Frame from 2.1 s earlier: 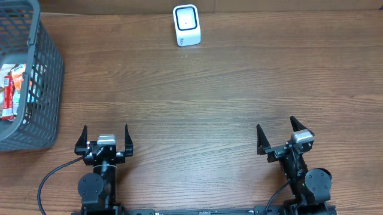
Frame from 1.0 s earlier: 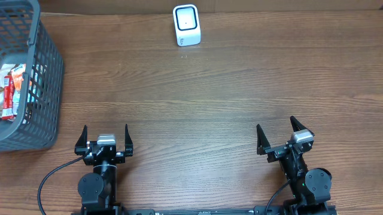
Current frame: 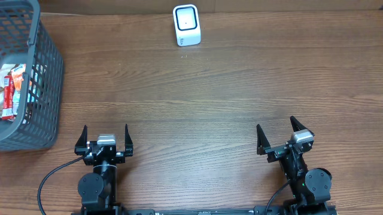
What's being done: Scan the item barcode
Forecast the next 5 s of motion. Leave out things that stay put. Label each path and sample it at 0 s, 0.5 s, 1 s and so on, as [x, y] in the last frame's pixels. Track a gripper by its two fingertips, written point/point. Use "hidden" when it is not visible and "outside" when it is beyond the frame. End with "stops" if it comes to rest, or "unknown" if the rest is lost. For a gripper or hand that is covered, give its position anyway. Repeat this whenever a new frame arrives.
robot's left gripper: [90, 126]/[124, 126] [90, 126]/[124, 126] [90, 126]/[124, 126] [89, 126]/[123, 126] [99, 125]/[132, 127] [105, 125]/[137, 129] [81, 138]/[128, 151] [33, 178]/[105, 192] [5, 76]/[84, 96] [44, 32]/[94, 37] [60, 37]/[102, 40]

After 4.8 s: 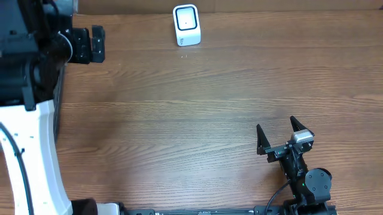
teal packet: hidden hidden hidden [23, 97] [23, 96] [24, 96] [24, 96] [0, 43] [29, 25] [108, 33] [188, 85]
small orange packet: hidden hidden hidden [22, 78] hidden [24, 74] [24, 74] hidden [35, 17] [104, 32] [189, 77]
jar with green lid: hidden hidden hidden hidden hidden hidden hidden hidden [61, 27] [109, 37] hidden
robot's left gripper: [60, 33]/[103, 36] [28, 43]/[70, 39] outside/[3, 47] outside/[27, 68] [12, 89]/[42, 79] [27, 97]/[51, 87] [31, 94]/[46, 88] outside/[9, 56] outside/[22, 27] [109, 45]/[129, 48] [190, 88]/[205, 96]

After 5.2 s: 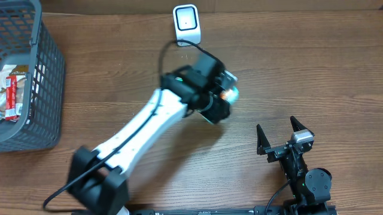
teal packet: [220, 105] [233, 115] [233, 116] [234, 116] [233, 114] [233, 115] [233, 115] [235, 113] [215, 110] [184, 125] [181, 125]
small orange packet: [223, 96] [241, 107] [241, 109] [242, 109] hidden [242, 109] [242, 109] [242, 107] hidden hidden hidden
robot's left gripper: [212, 104]/[225, 113] [226, 110]/[237, 121] [224, 112]/[237, 124] [224, 106]/[244, 124] [226, 101]/[247, 120] [225, 104]/[244, 121] [226, 105]/[242, 119] [230, 108]/[237, 115] [206, 101]/[212, 104] [198, 104]/[202, 105] [195, 114]/[212, 119]

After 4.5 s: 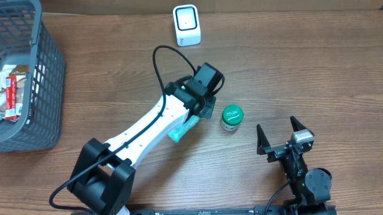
teal packet: [184, 125] [181, 125] [178, 124] stops
jar with green lid: [232, 118] [232, 118] [232, 118] [233, 118] [234, 118] [237, 119] [238, 120] [237, 120] [240, 120] [242, 120] [243, 119]
robot's left gripper: [198, 104]/[202, 105] [195, 114]/[212, 119] [195, 115]/[217, 121] [210, 125]/[231, 134] [224, 118]/[242, 129] [226, 120]/[242, 133] [233, 120]/[248, 132] [227, 103]/[245, 117] [230, 115]/[246, 127] [235, 123]/[250, 136] [227, 115]/[243, 125]

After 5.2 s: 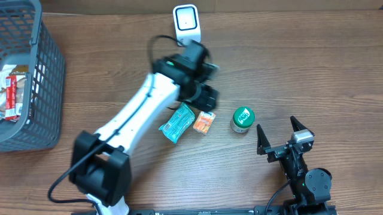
teal packet: [177, 122] [185, 123] [193, 123] [198, 121] [202, 120] [206, 118] stops
small orange packet: [204, 122] [208, 120] [213, 117] [216, 115] [219, 112] [223, 110] stops
robot's left gripper: [195, 100]/[215, 107] [144, 109]/[164, 111] [160, 127]/[179, 130] [174, 127]/[193, 133] [173, 115]/[191, 122] [168, 99]/[188, 105] [7, 11]/[55, 6] outside outside/[20, 89] [5, 105]/[33, 97] [14, 104]/[31, 99]

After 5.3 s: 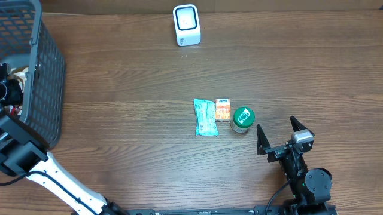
beige and brown snack pouch: [11, 92] hidden hidden [133, 84] [141, 102] [146, 107] [152, 109] stops
red stick packet: [10, 97] hidden hidden [135, 90] [143, 107] [148, 112] [151, 113] [148, 112] stops
robot's left gripper: [19, 98]/[21, 97] outside [23, 38]/[25, 37] [130, 82]/[132, 82] [148, 112]/[149, 112] [149, 114]/[151, 114] [150, 114]/[156, 115] [138, 117]/[166, 117] [136, 98]/[166, 98] [109, 80]/[143, 77] [92, 82]/[126, 76]

